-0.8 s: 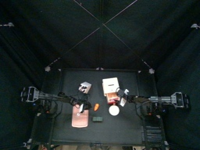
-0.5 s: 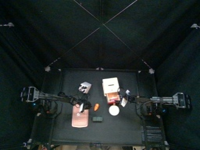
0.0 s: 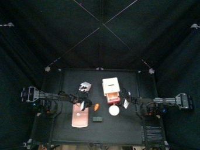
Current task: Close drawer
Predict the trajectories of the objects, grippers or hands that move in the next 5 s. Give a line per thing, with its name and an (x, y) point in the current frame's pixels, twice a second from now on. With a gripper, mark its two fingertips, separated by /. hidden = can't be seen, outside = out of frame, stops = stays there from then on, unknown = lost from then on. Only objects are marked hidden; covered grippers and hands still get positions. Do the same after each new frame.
wooden drawer with red front: (113, 97) (113, 97) (113, 97) (113, 97) (113, 97) (113, 97) (112, 96) (112, 94) (111, 92) (111, 90) (111, 90)
robot's left gripper: (94, 103)/(94, 107) (99, 96)/(99, 98) (105, 86)/(106, 87) (107, 81)/(108, 82) stops
robot's right gripper: (116, 103)/(118, 97) (116, 105)/(118, 99) (117, 105)/(118, 103) (117, 106)/(118, 104) (117, 106)/(117, 104) (116, 106)/(117, 104) (114, 102)/(115, 101) (114, 99)/(115, 97) (113, 97)/(114, 95) (112, 95)/(114, 93) (111, 94)/(113, 93)

